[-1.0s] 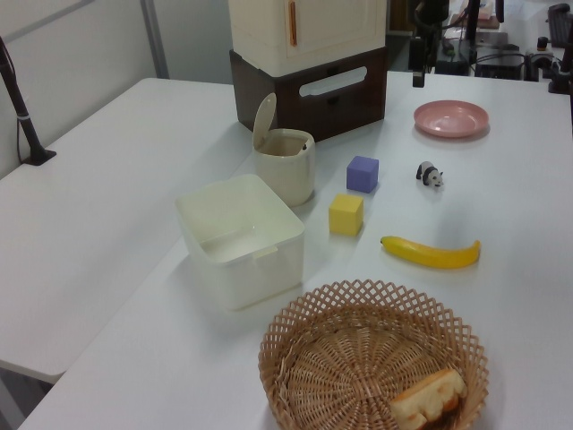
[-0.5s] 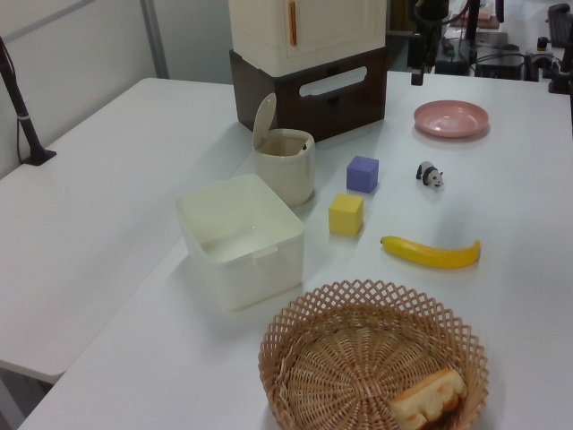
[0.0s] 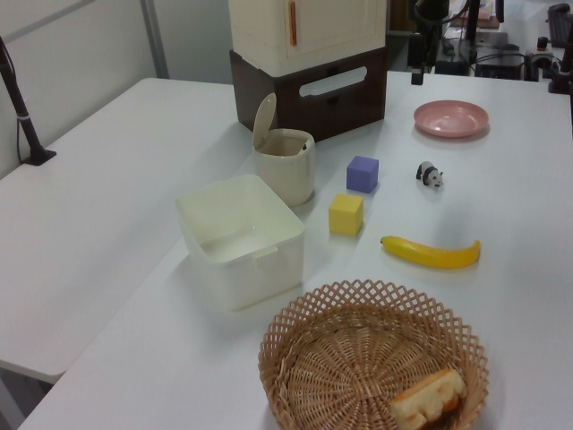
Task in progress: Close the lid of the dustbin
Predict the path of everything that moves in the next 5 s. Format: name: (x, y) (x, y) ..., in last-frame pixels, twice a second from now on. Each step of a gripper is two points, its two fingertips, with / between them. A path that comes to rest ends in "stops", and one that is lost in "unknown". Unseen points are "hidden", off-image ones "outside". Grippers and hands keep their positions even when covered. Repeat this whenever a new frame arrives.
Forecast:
gripper: (425, 69)/(412, 86) (424, 71)/(412, 88) (422, 73)/(414, 89) (418, 85)/(417, 88) (417, 88)/(417, 88) (392, 86)/(392, 86) (327, 86)/(327, 86) (288, 77)/(288, 77) (258, 72)/(258, 72) (254, 85)/(254, 85) (263, 103)/(263, 103)

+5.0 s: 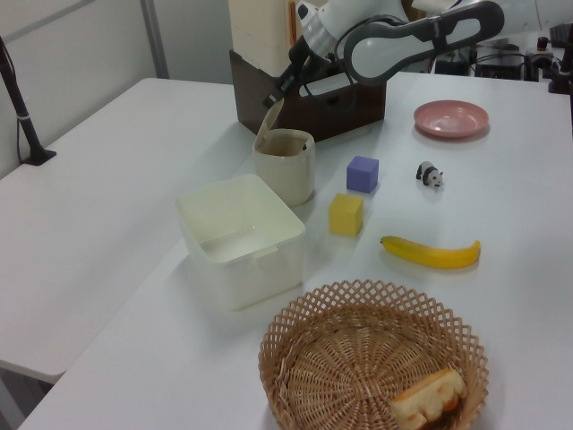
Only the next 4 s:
cream dustbin lid: (269, 123) (276, 131) (282, 140) stops
gripper: (264, 104)/(264, 104) (283, 118)/(282, 119) (288, 140)/(288, 141) (288, 142)/(288, 142) (292, 121)/(292, 121) (347, 94)/(347, 94) (411, 73)/(409, 77) (423, 69)/(415, 85) (428, 73)/(419, 89)

